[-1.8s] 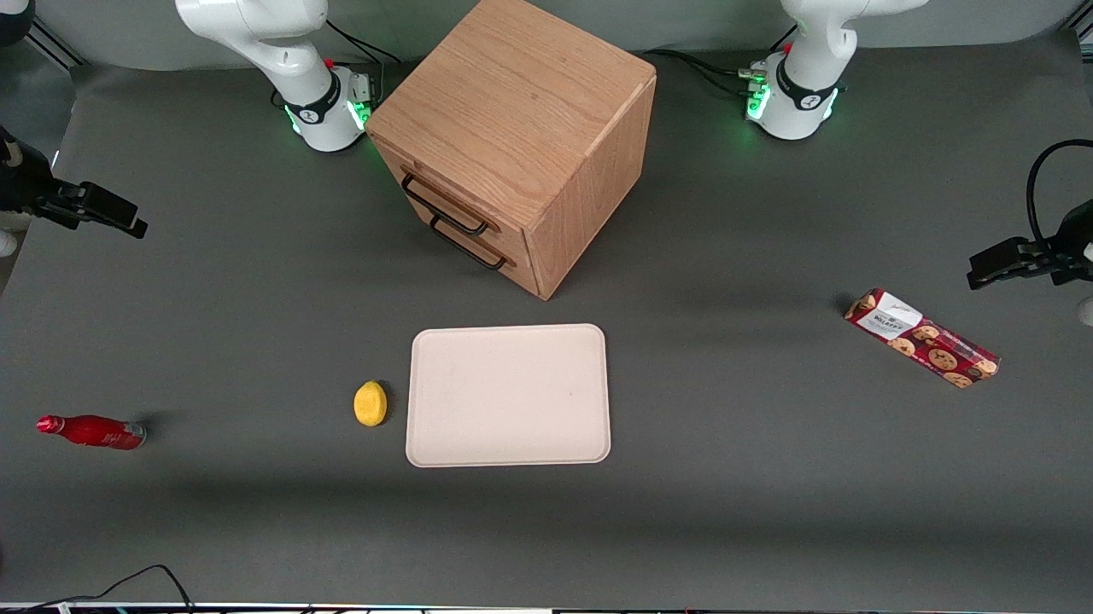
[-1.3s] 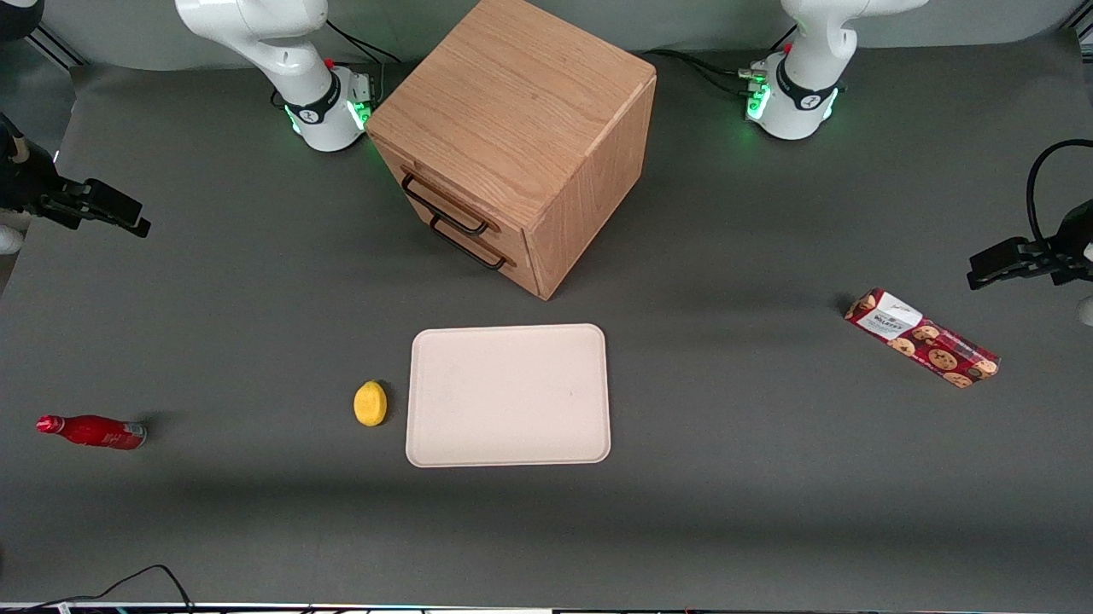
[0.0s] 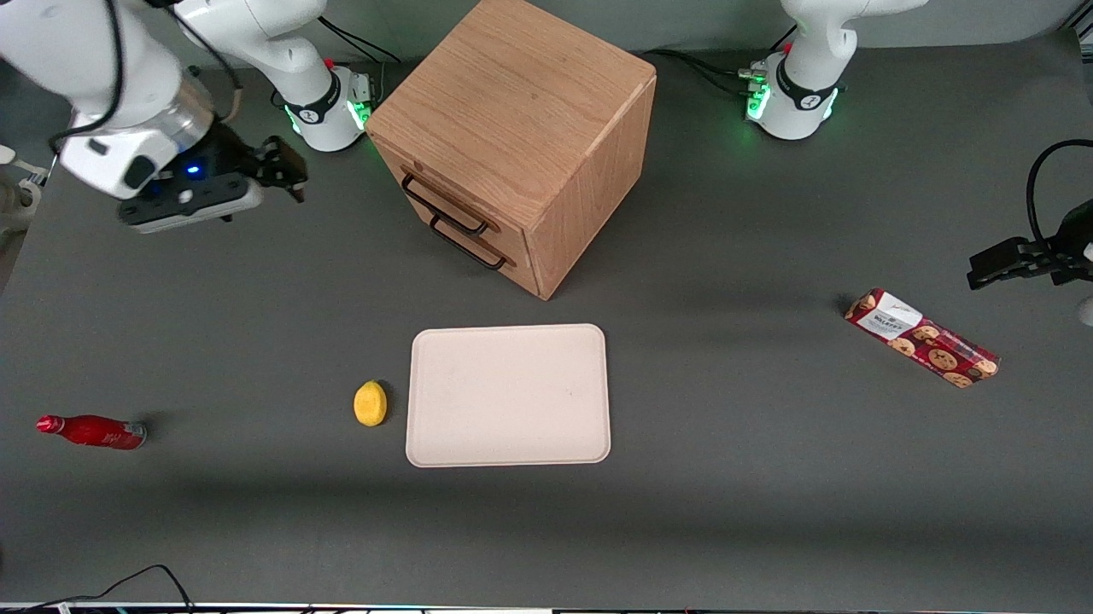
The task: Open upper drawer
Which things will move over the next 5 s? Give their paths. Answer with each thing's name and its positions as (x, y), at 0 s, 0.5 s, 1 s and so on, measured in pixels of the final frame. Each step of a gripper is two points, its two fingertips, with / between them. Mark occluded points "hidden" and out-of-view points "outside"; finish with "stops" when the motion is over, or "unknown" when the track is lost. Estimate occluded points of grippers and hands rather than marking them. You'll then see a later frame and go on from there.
upper wooden drawer: (509, 133) (509, 133) (509, 133) (509, 133) (509, 133) (509, 133) (509, 133) (509, 133) (506, 137) (496, 150) (485, 163)
gripper: (233, 214)/(300, 197) (327, 186)/(389, 157) (367, 180)/(423, 145) (389, 201)/(433, 156) (391, 221)/(432, 177) (402, 248)/(441, 207) (408, 248)/(445, 209) (411, 251)/(446, 212) (414, 259)/(448, 220) (396, 271)/(428, 231) (384, 282)/(416, 242)

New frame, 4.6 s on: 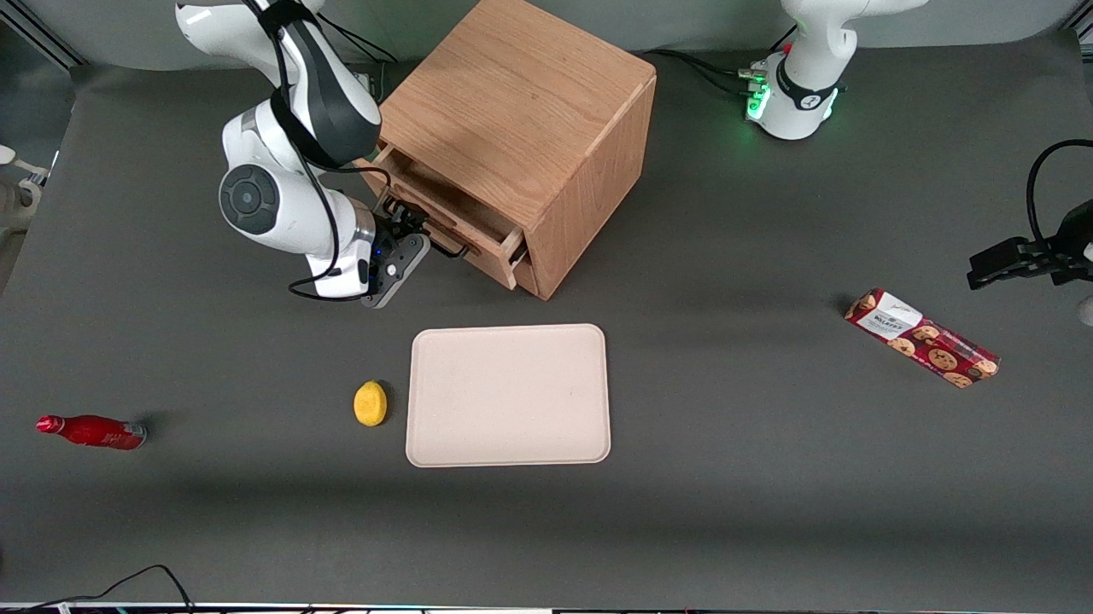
upper wooden drawer: (494, 153) (483, 165) (473, 177) (463, 191) (451, 206) (439, 221) (433, 229) (426, 236) stops
gripper: (393, 273)/(425, 233) (383, 285)/(415, 244) (374, 301)/(406, 261) (364, 319)/(395, 277) (352, 337)/(381, 293) (337, 357)/(366, 312) (321, 380)/(349, 334) (317, 384)/(347, 337) (304, 369)/(335, 320) (259, 310)/(310, 275) (206, 250)/(270, 238)

